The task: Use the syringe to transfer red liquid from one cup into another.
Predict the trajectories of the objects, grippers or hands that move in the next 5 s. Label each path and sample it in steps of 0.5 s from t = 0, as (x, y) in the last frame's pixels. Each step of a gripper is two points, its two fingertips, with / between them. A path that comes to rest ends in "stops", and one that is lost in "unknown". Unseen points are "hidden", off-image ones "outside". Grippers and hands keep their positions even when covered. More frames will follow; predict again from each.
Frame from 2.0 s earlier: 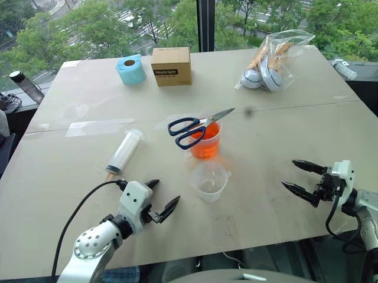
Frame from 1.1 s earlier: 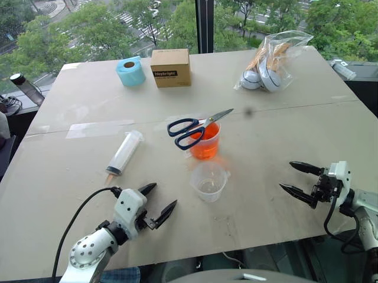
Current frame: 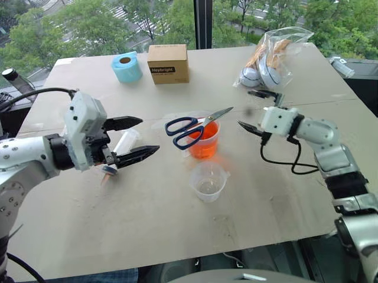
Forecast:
blue-handled scissors: (196, 126) (196, 126) (201, 107) (243, 114) (282, 134) (270, 143) (262, 155) stops
left gripper: (143, 121)/(160, 146) (149, 114)/(168, 141) (164, 104)/(184, 134) (179, 99)/(197, 129) (192, 104)/(207, 132) (140, 106)/(161, 126) (129, 117)/(151, 135) (115, 138)/(136, 147) (120, 138)/(139, 148) (118, 140)/(135, 149) (118, 136)/(132, 143)
right gripper: (247, 92)/(238, 121) (224, 90)/(220, 117) (224, 100)/(226, 106) (272, 104)/(266, 117) (317, 119)/(302, 140) (297, 117)/(283, 144) (300, 121)/(290, 148) (261, 107)/(259, 145) (257, 112)/(253, 150) (254, 115)/(249, 154) (250, 109)/(244, 147)

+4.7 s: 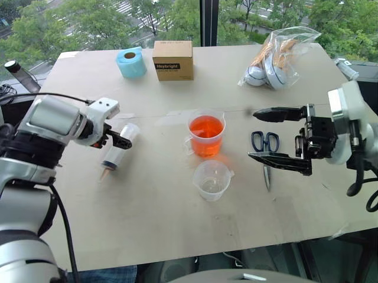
large clear plastic syringe: (120, 149) (120, 149) (121, 137) (129, 75) (175, 54) (203, 89) (207, 97) (207, 98) (207, 99) (207, 97) (209, 95)
left gripper: (117, 138)/(132, 146) (119, 135)/(133, 142) (121, 120)/(134, 127) (129, 60)/(136, 64) (171, 33)/(182, 43) (202, 71)/(212, 83) (207, 81)/(215, 93) stops
right gripper: (252, 114)/(247, 154) (248, 106)/(241, 142) (247, 98)/(237, 131) (255, 93)/(243, 121) (258, 29)/(240, 42) (248, 15)/(227, 24) (235, 29)/(218, 38) (222, 46)/(209, 55) (210, 63)/(200, 73) (218, 47)/(205, 56) (230, 29)/(212, 37)

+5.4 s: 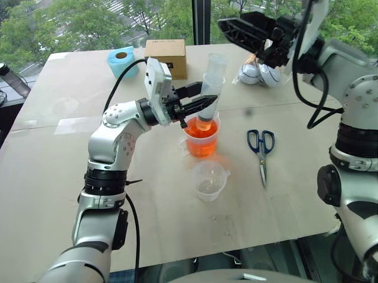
large clear plastic syringe: (211, 94) (215, 97) (220, 100) (221, 120) (221, 137) (220, 141) (221, 144) (221, 146) stops
left gripper: (209, 84)/(218, 96) (213, 86)/(221, 100) (217, 89)/(226, 105) (217, 109)/(226, 127) (218, 126)/(226, 144) (219, 130)/(227, 150) (219, 132)/(226, 151) stops
right gripper: (240, 15)/(217, 22) (257, 34)/(240, 43) (269, 66)/(257, 79) (270, 64)/(266, 83) (250, 64)/(255, 88) (225, 94)/(225, 120) (225, 102)/(221, 125) (227, 108)/(220, 128) (226, 110)/(220, 131) (225, 111)/(220, 135) (223, 111)/(219, 136)

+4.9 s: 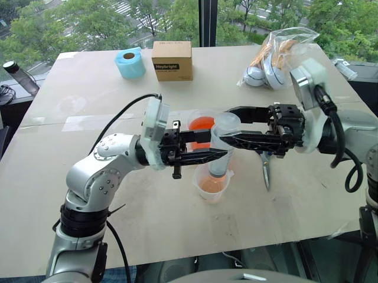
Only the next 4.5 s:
large clear plastic syringe: (221, 148) (221, 147) (222, 148) (222, 149) (221, 148) (220, 142) (219, 136) (167, 86) (132, 139) (136, 154)
left gripper: (220, 134)/(228, 152) (220, 133)/(228, 151) (220, 133)/(228, 151) (221, 135)/(228, 152) (220, 132)/(228, 149) (219, 125)/(227, 143) (217, 118)/(226, 136) (164, 65)/(175, 79) (136, 121)/(143, 130) (136, 138)/(152, 148)
right gripper: (224, 112)/(219, 137) (221, 109)/(219, 133) (221, 107)/(219, 131) (221, 114)/(220, 135) (228, 108)/(228, 129) (239, 92)/(241, 114) (250, 76)/(254, 99) (274, 71)/(276, 84) (279, 115)/(272, 128) (299, 159)/(286, 173)

